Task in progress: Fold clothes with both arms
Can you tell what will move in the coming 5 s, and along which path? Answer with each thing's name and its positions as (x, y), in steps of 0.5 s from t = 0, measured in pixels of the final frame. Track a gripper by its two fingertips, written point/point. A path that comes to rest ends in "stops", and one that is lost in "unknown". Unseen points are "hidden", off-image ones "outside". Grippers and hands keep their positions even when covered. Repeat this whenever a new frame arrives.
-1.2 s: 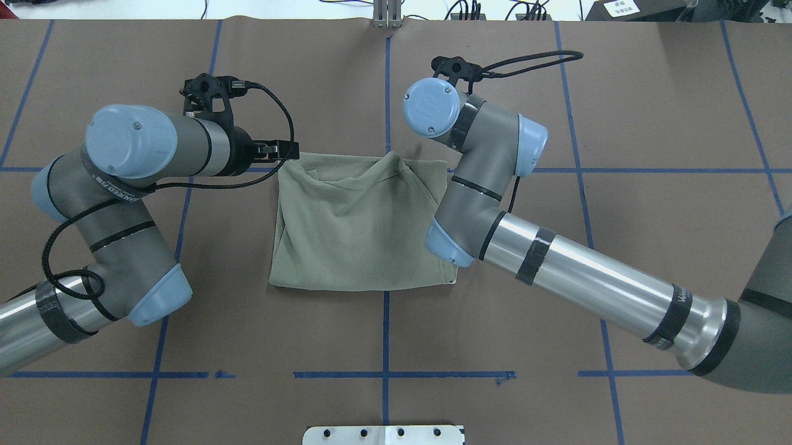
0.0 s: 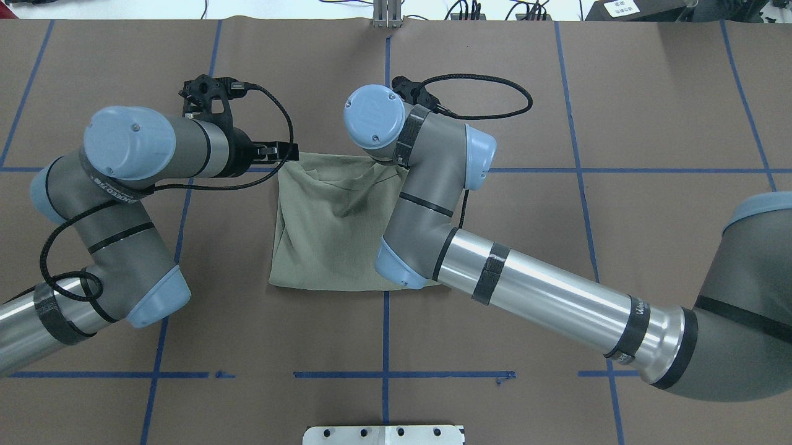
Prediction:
robot's left gripper: (251, 156)/(295, 155) (248, 158)/(292, 156) (248, 158)/(292, 157) (247, 158)/(291, 156) (247, 163)/(291, 161) (257, 178)/(300, 178) (272, 191)/(314, 193) (254, 161)/(296, 162) (219, 127)/(262, 131) (154, 86)/(201, 100) outside
robot's right gripper: (381, 146)/(408, 164) (385, 154)/(403, 167) (394, 156)/(395, 156) (414, 143)/(415, 143) (408, 132)/(423, 140) (411, 105)/(455, 118) (424, 104)/(470, 115) (427, 106)/(473, 117) (441, 110)/(487, 120) (527, 96)/(577, 96) (749, 93)/outside

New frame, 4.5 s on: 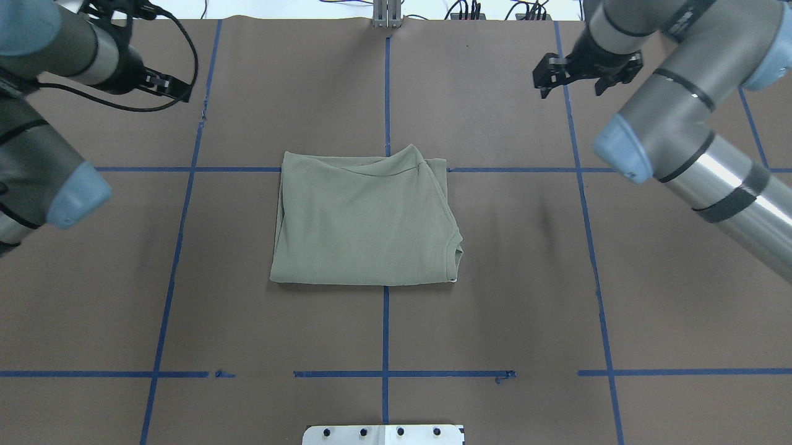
robot's left gripper: (139, 82)/(187, 97) outside outside outside outside outside outside stops
robot's right gripper: (544, 95)/(594, 92) (771, 97)/outside outside outside outside outside outside outside stops

